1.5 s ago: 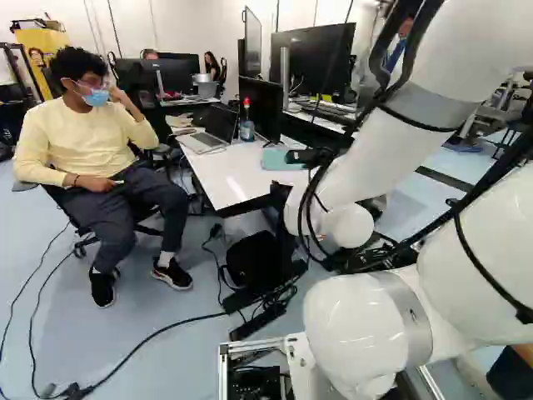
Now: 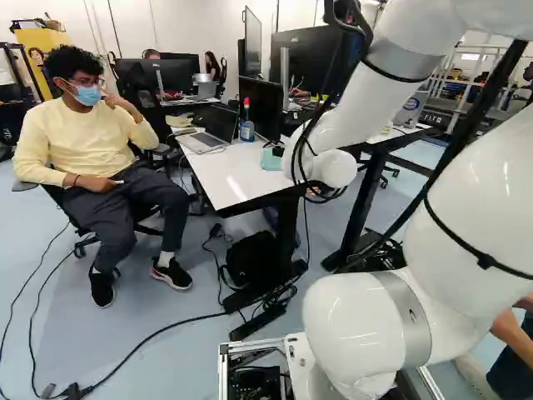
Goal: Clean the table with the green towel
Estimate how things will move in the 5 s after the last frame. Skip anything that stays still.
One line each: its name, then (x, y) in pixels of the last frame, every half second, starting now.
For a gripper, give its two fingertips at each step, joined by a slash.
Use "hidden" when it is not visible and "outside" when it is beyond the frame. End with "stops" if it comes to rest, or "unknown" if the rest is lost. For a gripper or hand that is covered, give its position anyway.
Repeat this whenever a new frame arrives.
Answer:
robot's right gripper: (277, 149)/(311, 148) (281, 144)/(314, 144) (282, 143)/(313, 144) (279, 146)/(309, 146) (277, 148)/(305, 149) (275, 151)/(302, 152) (274, 151)/(300, 152) stops

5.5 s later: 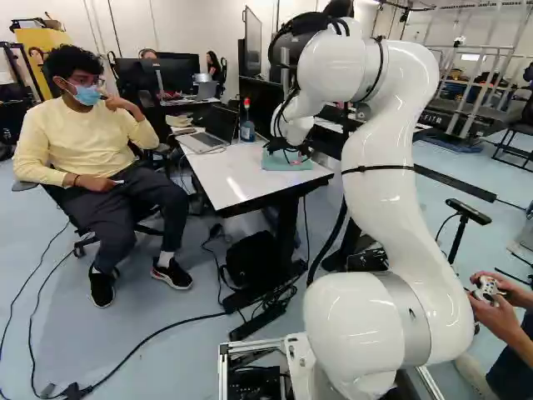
robot's right gripper: (272, 154)/(297, 156) (271, 156)/(296, 156) (271, 156)/(296, 155) (272, 156)/(296, 156) (274, 157)/(292, 156) (277, 157)/(289, 156) (280, 156)/(286, 156) (281, 156)/(285, 156) (281, 156)/(285, 156) (282, 152)/(285, 152) (282, 147)/(286, 147)

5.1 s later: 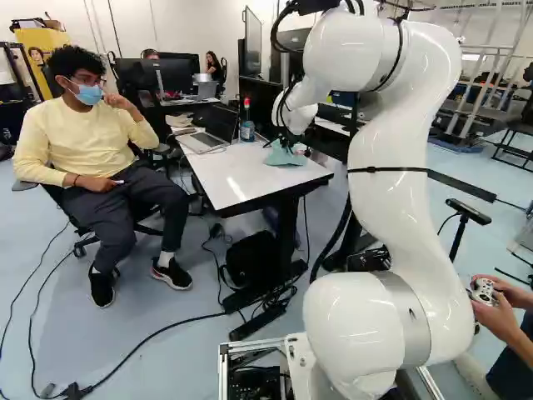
green towel: (284, 154) (285, 152) (283, 148) (281, 144) (277, 140) (272, 137) (265, 137) (258, 136) (252, 136) (244, 137) (236, 138)
robot's right gripper: (283, 147)/(286, 147) (283, 145)/(286, 145) (280, 140)/(284, 140) (276, 136)/(280, 135) (273, 130)/(277, 130) (267, 128)/(271, 127) (260, 127)/(264, 127) (253, 127)/(257, 127) (247, 127)/(251, 127) (240, 128)/(243, 128) (232, 129)/(235, 129)

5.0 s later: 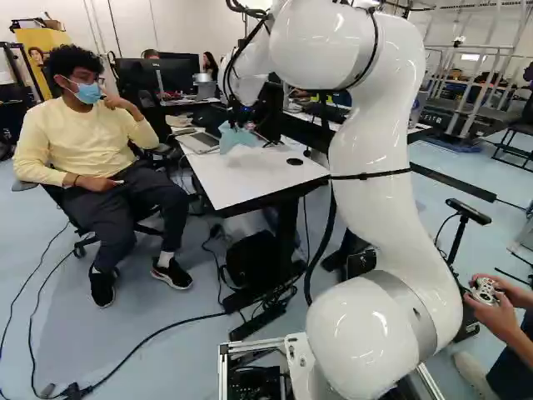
green towel: (236, 138) (232, 138) (232, 144) (232, 149) (231, 154) (230, 156) (229, 157) (229, 158) (230, 159) (231, 161) (231, 163)
robot's right gripper: (232, 129)/(235, 129) (228, 129)/(232, 129) (228, 133)/(232, 133) (228, 139)/(231, 139) (226, 144)/(230, 144) (224, 145)/(228, 145) (224, 148)/(228, 148) (224, 151)/(228, 151) (224, 152)/(228, 152) (225, 156)/(229, 156) (226, 160)/(229, 160)

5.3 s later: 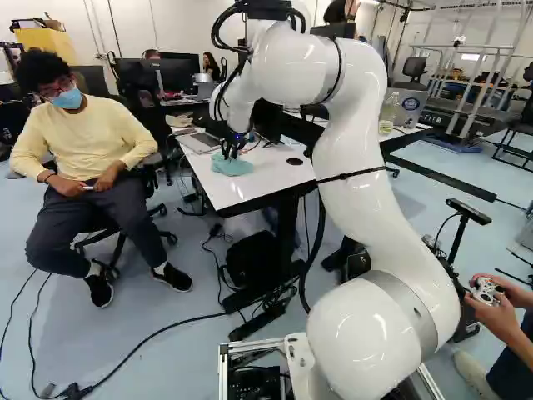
green towel: (232, 164) (234, 164) (238, 164) (241, 164) (235, 162) (230, 164) (232, 166) (232, 166) (232, 162) (232, 155) (232, 148)
robot's right gripper: (226, 162)/(230, 161) (226, 162)/(230, 162) (234, 164)/(237, 164) (239, 160)/(243, 160) (232, 157)/(235, 157) (224, 160)/(227, 159) (229, 161)/(233, 161) (229, 161)/(233, 161) (229, 155)/(233, 155) (228, 147)/(232, 147) (228, 140)/(232, 140)

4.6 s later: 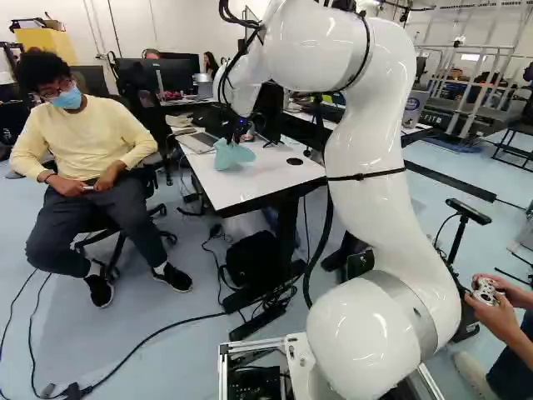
green towel: (232, 154) (232, 147) (232, 140) (232, 141) (232, 148) (232, 154) (232, 158) (232, 160) (232, 161) stops
robot's right gripper: (228, 146)/(232, 146) (228, 138)/(232, 138) (227, 131)/(231, 131) (227, 132)/(231, 132) (228, 139)/(232, 139) (228, 146)/(232, 146) (228, 150)/(232, 150) (228, 153)/(231, 153) (228, 154)/(231, 153) (228, 156)/(232, 156) (229, 159)/(232, 159)

